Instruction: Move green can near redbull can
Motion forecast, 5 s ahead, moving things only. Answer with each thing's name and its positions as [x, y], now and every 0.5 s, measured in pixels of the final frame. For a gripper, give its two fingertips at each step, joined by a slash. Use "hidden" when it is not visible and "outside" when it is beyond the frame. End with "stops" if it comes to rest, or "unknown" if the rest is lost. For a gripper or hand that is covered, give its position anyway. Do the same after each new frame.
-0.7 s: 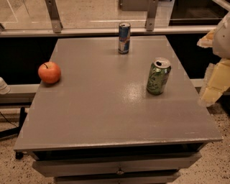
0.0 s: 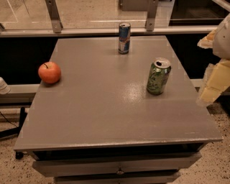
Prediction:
green soda can: [158, 77] [158, 77] [158, 77] [158, 77] [158, 77] [155, 78] [155, 77] [157, 72] [161, 63] [156, 56] [147, 46]
robot gripper: [200, 103]/[199, 45] [187, 101]/[192, 51] [173, 99]/[186, 57] [160, 97]/[178, 62] [150, 96]/[170, 65] [146, 87]/[163, 69] [146, 82]/[161, 68] [148, 76]/[163, 63] [152, 67]/[168, 53] [147, 61]/[162, 47] [139, 50]/[153, 37]

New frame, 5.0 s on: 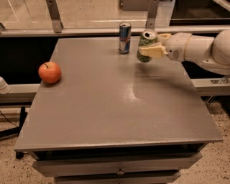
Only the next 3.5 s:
green soda can: [147, 46] [144, 43] [141, 40] [139, 42] stops
robot gripper: [139, 50]/[153, 37] [137, 47]/[149, 34] [134, 43]/[146, 30] [133, 44]/[144, 32] [132, 45]/[143, 33] [131, 47]/[144, 33] [133, 52]/[150, 33] [136, 55]/[154, 34]

